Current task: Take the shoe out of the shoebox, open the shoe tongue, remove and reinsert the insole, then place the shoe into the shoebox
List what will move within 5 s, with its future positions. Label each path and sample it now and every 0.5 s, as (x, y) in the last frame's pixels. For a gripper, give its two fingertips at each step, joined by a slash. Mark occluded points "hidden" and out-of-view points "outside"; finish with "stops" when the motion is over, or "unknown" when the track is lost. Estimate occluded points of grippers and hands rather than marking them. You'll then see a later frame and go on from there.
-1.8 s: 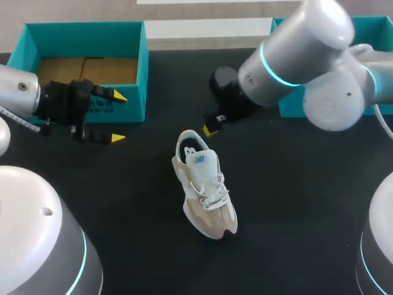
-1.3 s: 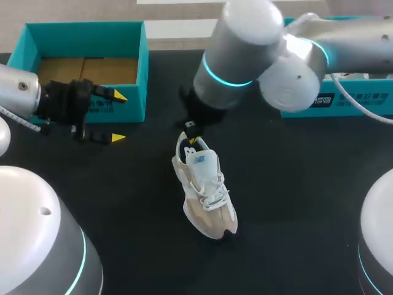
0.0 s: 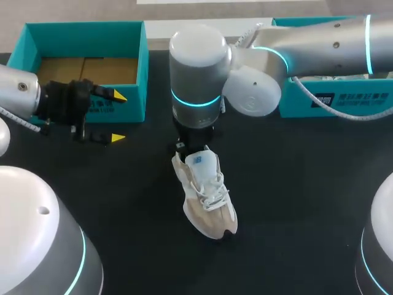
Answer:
robot's right gripper: (194, 165)/(194, 165) (186, 157)/(186, 157) (191, 163)/(191, 163) (195, 159)/(195, 159) (192, 168)/(197, 167) (185, 172)/(213, 164) (183, 166)/(214, 155) (183, 162)/(216, 152) (191, 170)/(207, 165) (202, 174)/(207, 172) (197, 154)/(207, 147)

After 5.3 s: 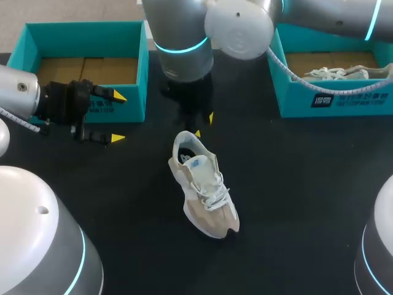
beige and white sneaker: (203, 186) (203, 186) (203, 186) (203, 186) (204, 187) (210, 174) (217, 143) (219, 124) (235, 111) (278, 92) (309, 78)
robot's right gripper: (198, 137)/(207, 126) (192, 138)/(194, 123) (188, 147)/(183, 126) (189, 150)/(182, 134) (187, 148)/(184, 143) (190, 139)/(189, 136) (199, 106)/(197, 103) (196, 76)/(195, 73) (198, 74)/(197, 70) (246, 50)/(245, 46) (287, 39)/(285, 36)

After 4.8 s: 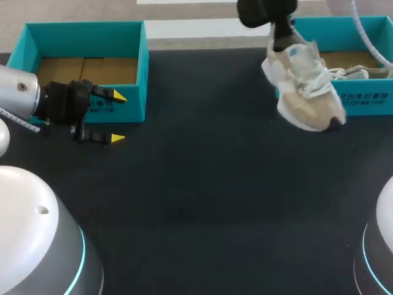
beige and white sneaker: (303, 81) (319, 73) (344, 59) (376, 38) (381, 34) (385, 28) (377, 22) (359, 16) (346, 14) (338, 21) (338, 28)
robot's right gripper: (280, 41)/(279, 38) (289, 39)/(288, 35) (321, 25)/(319, 22) (357, 2)/outside outside outside outside outside outside (383, 14)/(387, 13) (383, 24)/(386, 23)

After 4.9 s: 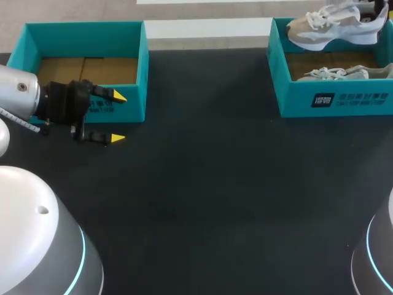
beige and white sneaker: (338, 26) (338, 39) (336, 45) (334, 52) stops
robot's left gripper: (124, 106)/(123, 139) (124, 106)/(123, 139) (124, 106)/(123, 139) (124, 106)/(123, 139) (124, 106)/(123, 139) (124, 106)/(123, 139) (124, 106)/(123, 139) (110, 77)/(118, 105) (99, 79)/(119, 101) (88, 79)/(117, 94) (76, 73)/(110, 77)
robot's right gripper: (383, 22)/(387, 21) (383, 35)/(386, 34) (380, 45)/(383, 44) (376, 53)/(379, 53) (368, 56)/(387, 51) (359, 38)/(387, 33) (354, 30)/(385, 24) (348, 39)/(379, 36) (337, 55)/(368, 54) (336, 60)/(367, 60) (339, 76)/(372, 80)

